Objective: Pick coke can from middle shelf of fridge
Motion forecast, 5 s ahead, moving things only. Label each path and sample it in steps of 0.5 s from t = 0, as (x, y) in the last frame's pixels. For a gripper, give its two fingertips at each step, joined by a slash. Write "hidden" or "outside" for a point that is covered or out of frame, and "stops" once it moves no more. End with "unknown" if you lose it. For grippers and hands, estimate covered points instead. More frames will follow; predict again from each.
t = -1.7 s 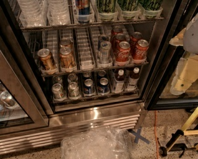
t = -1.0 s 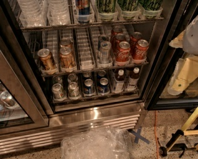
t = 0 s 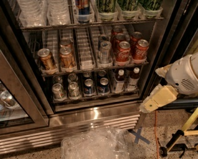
robot gripper: (142, 110)/(156, 71) (137, 109)/(152, 71) (126, 100)/(146, 69) (114, 89)/(140, 67) (105, 82)/(137, 66) (108, 77)/(141, 62) (106, 77)/(140, 65) (104, 77)/(138, 67) (100, 75)/(137, 66) (99, 73)/(137, 65) (98, 74)/(132, 67)

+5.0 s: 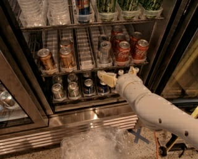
robot gripper: (98, 74)/(132, 67) (98, 75)/(126, 70) (101, 74)/(126, 70) (104, 72)/(127, 69) (105, 70)/(127, 66) (106, 68)/(128, 64) (105, 67)/(126, 64) (103, 68)/(124, 65) (99, 68)/(125, 64) (98, 69)/(127, 64) (98, 68)/(129, 63)

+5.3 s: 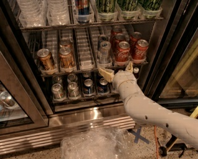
robot gripper: (99, 67)/(131, 62) (102, 67)/(132, 60) (106, 63)/(131, 57) (108, 60)/(131, 55) (109, 58)/(131, 53) (110, 55)/(132, 51) (112, 52)/(131, 48) (113, 52)/(131, 48) (114, 52)/(131, 49) stops

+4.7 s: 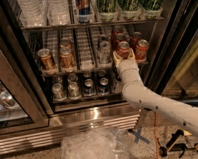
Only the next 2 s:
red coke can: (123, 52) (123, 51) (125, 50) (127, 47) (128, 45)
red coke can: (119, 45) (119, 45) (120, 47) (121, 50) (122, 53)
red coke can: (116, 37) (116, 37) (117, 39) (118, 42) (119, 45)
robot gripper: (114, 52)/(131, 49) (115, 50)/(132, 47) (116, 49)/(134, 46) (118, 47)/(136, 45) (119, 46)/(138, 44)

